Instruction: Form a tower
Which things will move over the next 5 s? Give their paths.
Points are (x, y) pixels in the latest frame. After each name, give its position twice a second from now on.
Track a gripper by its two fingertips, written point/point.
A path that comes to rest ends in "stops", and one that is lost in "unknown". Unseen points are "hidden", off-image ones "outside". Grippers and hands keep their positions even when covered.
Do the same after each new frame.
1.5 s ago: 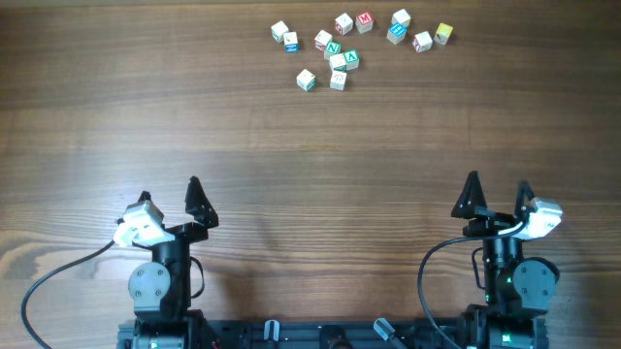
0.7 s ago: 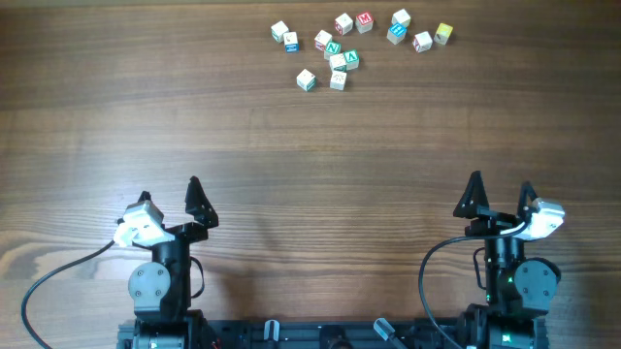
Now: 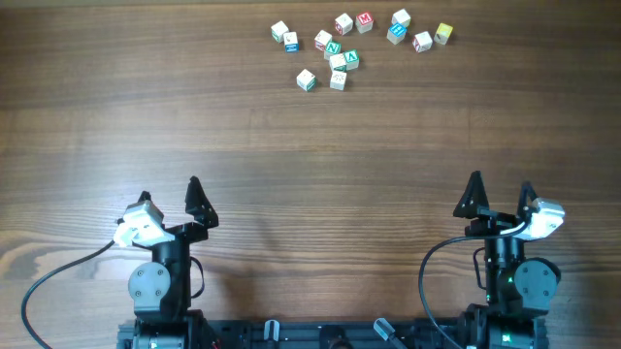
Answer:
robot's left gripper: (148, 193)/(193, 179) (148, 193)/(193, 179) (148, 193)/(193, 179) (148, 193)/(193, 179) (148, 193)/(193, 179) (148, 193)/(194, 179) (159, 185)/(206, 178) (152, 148)/(203, 141) (182, 91)/(229, 89) (227, 60)/(274, 59) (231, 40)/(282, 36)

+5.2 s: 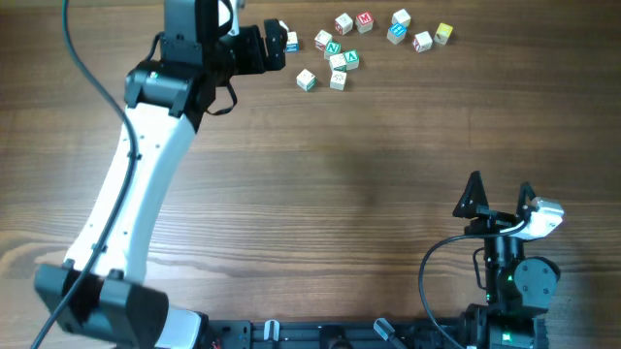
robot's left gripper: (233, 40)/(284, 36) (272, 54)/(319, 60) (279, 27)/(327, 35) (275, 69)/(314, 57) (279, 81)/(313, 67) (287, 85)/(311, 76) (281, 100)/(309, 88) (285, 106)/(313, 94) (278, 98)/(311, 91) (286, 95)/(299, 93) (289, 100)/(299, 99)

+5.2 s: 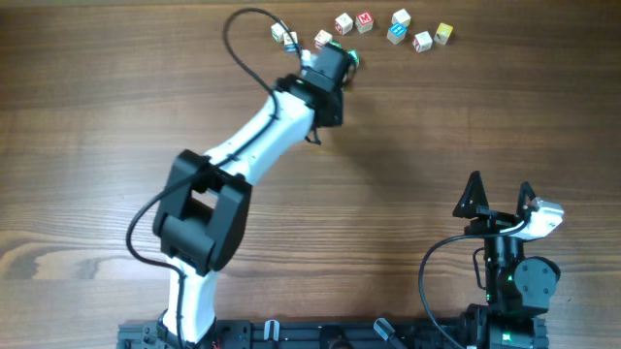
robot's left gripper: (314, 110)/(324, 110) (324, 128)/(334, 129) (328, 127)/(338, 127) (326, 129)/(339, 129) (326, 131)/(336, 131) (318, 132)/(344, 132) (305, 131)/(347, 133) (250, 96)/(299, 90) (259, 38)/(315, 38) (309, 46)/(353, 50) (318, 70)/(358, 74)

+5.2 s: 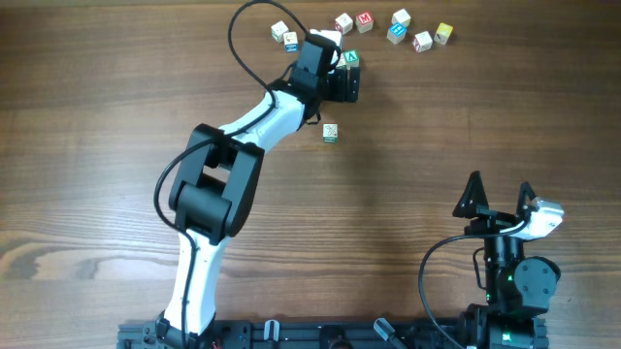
robot's left gripper: (319, 73)/(358, 79) (329, 79)/(352, 86) (330, 82)/(343, 86) (325, 88)/(337, 91) (332, 95)/(343, 96) (325, 114)/(334, 115) (326, 115)/(336, 114) (332, 116)/(341, 116) (324, 124)/(333, 124) (327, 126)/(336, 126) (323, 132)/(337, 132)

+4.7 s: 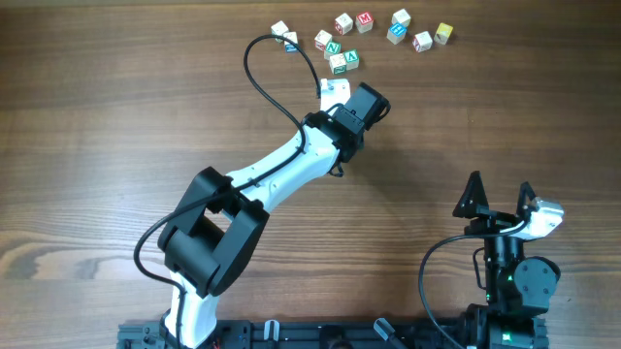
robot's left gripper: (327, 127)/(338, 126) (324, 131)/(338, 131) (321, 131)/(341, 130) (319, 128)/(348, 126) (319, 132)/(350, 130) (321, 135)/(348, 134) (321, 134)/(344, 133) (323, 134)/(342, 133) (311, 135)/(354, 133) (311, 120)/(354, 117) (318, 122)/(360, 120)

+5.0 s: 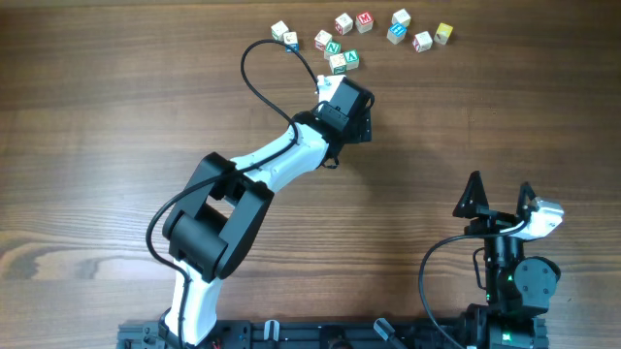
robot's left gripper: (318, 122)/(360, 120) (320, 117)/(362, 120) (321, 114)/(364, 117) (323, 110)/(366, 113) (324, 108)/(367, 111) (325, 107)/(368, 110) (326, 107)/(368, 109) (326, 106)/(369, 109) (327, 103)/(370, 106) (314, 104)/(357, 105) (308, 110)/(353, 107)

